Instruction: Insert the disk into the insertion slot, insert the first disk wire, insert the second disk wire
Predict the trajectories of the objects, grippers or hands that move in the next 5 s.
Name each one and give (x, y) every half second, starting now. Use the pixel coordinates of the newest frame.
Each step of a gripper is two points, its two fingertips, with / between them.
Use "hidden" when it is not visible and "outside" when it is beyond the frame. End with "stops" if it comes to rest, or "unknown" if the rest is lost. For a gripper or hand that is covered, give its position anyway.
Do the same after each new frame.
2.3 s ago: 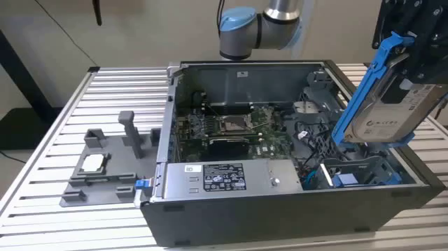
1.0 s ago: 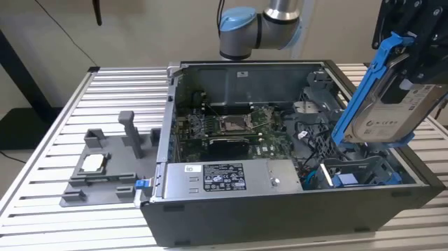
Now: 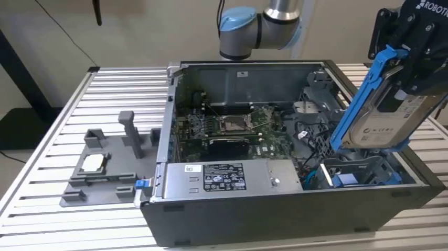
hard disk in blue caddy: (390, 106) (390, 111) (390, 116) (388, 121) (386, 126) (383, 131) (381, 134) (380, 135) (378, 137) (376, 139) (374, 141)
gripper: (373, 99)/(384, 110) (374, 103)/(385, 114) (373, 109)/(384, 120) (372, 115)/(382, 126) (370, 119)/(380, 130) (368, 123)/(378, 134) (366, 126)/(376, 138) (366, 128)/(375, 139) (364, 129)/(373, 140) (361, 130)/(370, 141) (358, 133)/(367, 144)

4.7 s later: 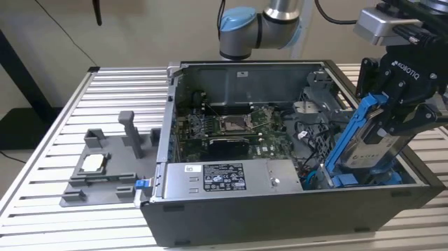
hard disk in blue caddy: (375, 139) (372, 142) (370, 146) (362, 160) (349, 183) stops
gripper: (360, 131)/(368, 142) (357, 135)/(365, 145) (355, 139)/(363, 149) (353, 140)/(361, 151) (352, 138)/(363, 153) (354, 136)/(365, 151) (360, 136)/(372, 150) (362, 133)/(374, 148) (363, 129)/(376, 143) (360, 122)/(372, 135) (360, 119)/(372, 131)

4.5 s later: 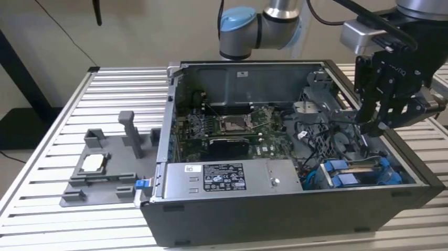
gripper: (360, 122)/(372, 135) (360, 119)/(372, 131) (359, 119)/(372, 132) (359, 121)/(372, 133) (358, 122)/(372, 135) (359, 124)/(371, 134) (363, 128)/(367, 131) (362, 129)/(366, 132) (363, 132)/(367, 136) (366, 137)/(370, 141) (366, 141)/(370, 145)

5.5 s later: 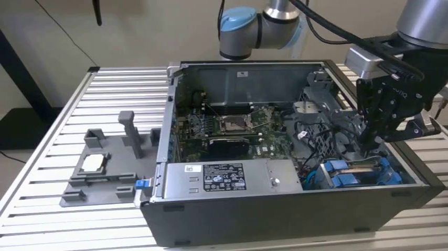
gripper: (364, 144)/(368, 148) (363, 146)/(366, 151) (364, 148)/(367, 152) (367, 149)/(370, 153) (367, 149)/(370, 153) (367, 149)/(370, 153) (367, 149)/(370, 153) (368, 150)/(371, 154) (365, 150)/(368, 154) stops

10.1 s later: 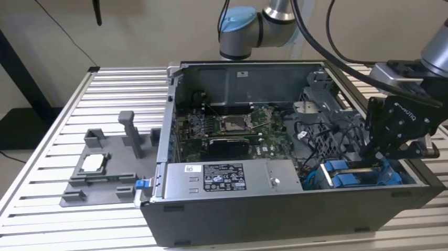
gripper: (364, 159)/(367, 163) (363, 157)/(368, 165) (369, 149)/(374, 157) (375, 141)/(381, 149) (381, 133)/(387, 141) (380, 132)/(386, 140) (375, 127)/(381, 135) (370, 122)/(376, 129) (366, 119)/(372, 126) (361, 119)/(366, 126) (353, 120)/(358, 127)

